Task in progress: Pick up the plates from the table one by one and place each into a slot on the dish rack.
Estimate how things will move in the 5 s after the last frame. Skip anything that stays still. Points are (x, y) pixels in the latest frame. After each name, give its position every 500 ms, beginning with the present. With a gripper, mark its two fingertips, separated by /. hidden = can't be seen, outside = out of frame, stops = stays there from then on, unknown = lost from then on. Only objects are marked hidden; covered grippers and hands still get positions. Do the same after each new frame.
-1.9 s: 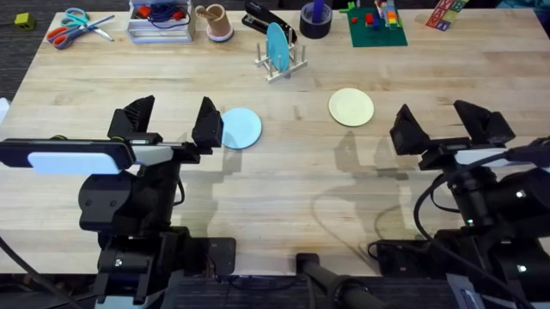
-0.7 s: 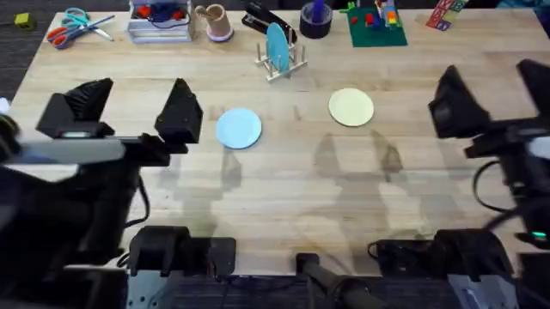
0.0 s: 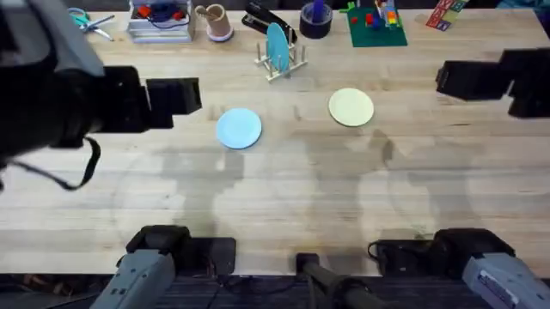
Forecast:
robot's left gripper: (122, 91)/(182, 89) (144, 99)/(197, 97) (176, 95)/(177, 95) (196, 86)/(196, 86) (212, 97)/(212, 97) (220, 118)/(220, 118) (224, 125)/(224, 125) stops
robot's right gripper: (446, 74)/(506, 73) (434, 70)/(491, 69) (435, 70)/(491, 69) (435, 70)/(491, 69) (434, 70)/(491, 70) (434, 70)/(491, 70) (434, 70)/(491, 70) (434, 70)/(491, 70) (411, 60)/(457, 63) (322, 69)/(355, 71) (265, 91)/(294, 94)

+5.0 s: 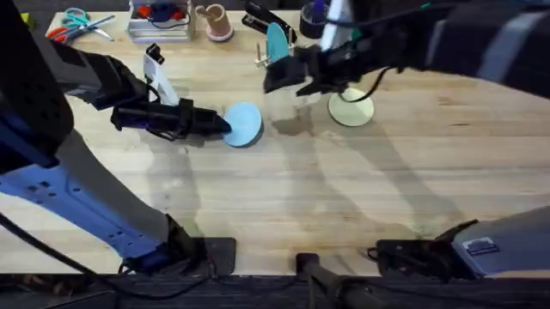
light blue plate: (242, 124) (242, 124) (242, 124) (242, 124) (239, 122) (239, 122) (264, 106) (305, 77) (346, 49) (355, 41) (361, 27)
robot's left gripper: (228, 126)/(228, 126) (228, 126)/(228, 126) (228, 126)/(228, 126) (228, 126)/(228, 126) (228, 126)/(228, 126) (228, 125)/(228, 125) (219, 111)/(219, 111) (205, 91)/(205, 91) (197, 87)/(197, 87) (183, 87)/(208, 88) (170, 87)/(222, 88)
robot's right gripper: (268, 88)/(298, 92) (241, 107)/(269, 112) (229, 111)/(260, 120) (230, 108)/(259, 121) (240, 120)/(249, 124) (244, 121)/(244, 121) (267, 110)/(267, 110) (315, 86)/(315, 86) (355, 47)/(355, 47) (369, 34)/(369, 34) (372, 23)/(372, 23)

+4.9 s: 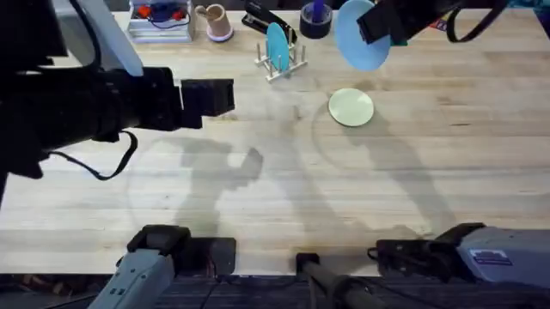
light blue plate: (362, 34) (356, 0) (315, 1) (303, 2) (292, 3) (282, 8) (274, 14) (266, 21) (268, 31) (269, 38) (270, 42)
robot's right gripper: (370, 31)/(371, 31) outside outside outside outside outside (274, 5)/(274, 5) (270, 15)/(270, 15) (278, 24)/(278, 24) (273, 34)/(273, 34) (273, 35)/(274, 35)

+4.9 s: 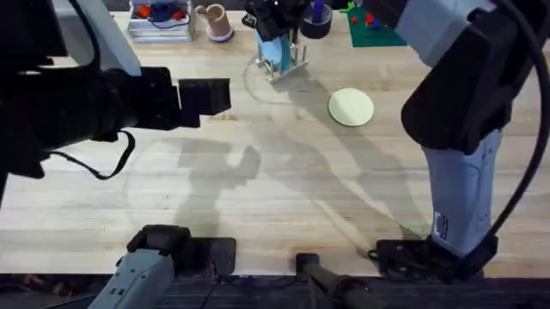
robot's left gripper: (165, 87)/(217, 88) (169, 91)/(219, 91) (169, 91)/(219, 91) (169, 90)/(219, 90) (169, 90)/(219, 90) (170, 90)/(221, 90) (181, 91)/(230, 91) (186, 91)/(234, 92) (219, 82)/(220, 82) (285, 62)/(285, 62) (346, 55)/(346, 55)
robot's right gripper: (273, 35)/(273, 35) (270, 37)/(277, 33) (265, 31)/(279, 24) outside (312, 1)/outside (370, 27)/(429, 1) (399, 94)/(459, 72) (450, 92)/(518, 91) (447, 93)/(511, 95) stops

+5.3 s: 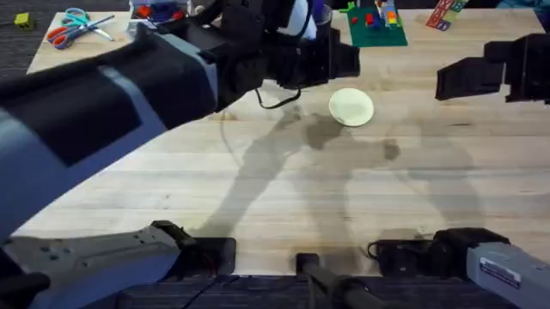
robot's left gripper: (354, 69)/(354, 69) (361, 79)/(361, 79) (357, 85)/(357, 85) (349, 95)/(349, 95) (343, 100)/(343, 100) (342, 108)/(342, 108) stops
robot's right gripper: (447, 94)/(511, 96) (447, 95)/(511, 97) (447, 95)/(511, 97) (447, 95)/(511, 97) (447, 95)/(510, 97) (447, 95)/(511, 97) (447, 95)/(510, 97) (436, 86)/(494, 90) (400, 71)/(439, 82) (375, 82)/(402, 95) (361, 87)/(383, 100)

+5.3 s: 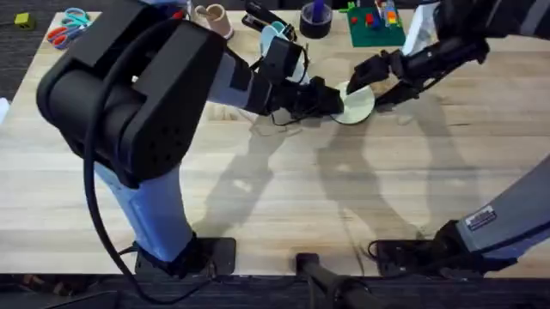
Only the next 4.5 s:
pale yellow plate: (352, 102) (352, 102) (352, 100) (360, 88) (369, 73) (371, 47) (367, 13) (371, 1) (351, 0) (325, 0)
robot's left gripper: (341, 109)/(341, 109) (340, 109)/(340, 109) (340, 108)/(340, 108) (339, 107)/(339, 107) (322, 98)/(322, 98) (261, 61)/(261, 61) (216, 56)/(256, 61) (208, 54)/(259, 61) stops
robot's right gripper: (350, 92)/(371, 103) (348, 93)/(359, 98) (356, 95)/(356, 95) (360, 99)/(360, 99) (379, 71)/(379, 71) (377, 40)/(377, 40) outside outside outside outside

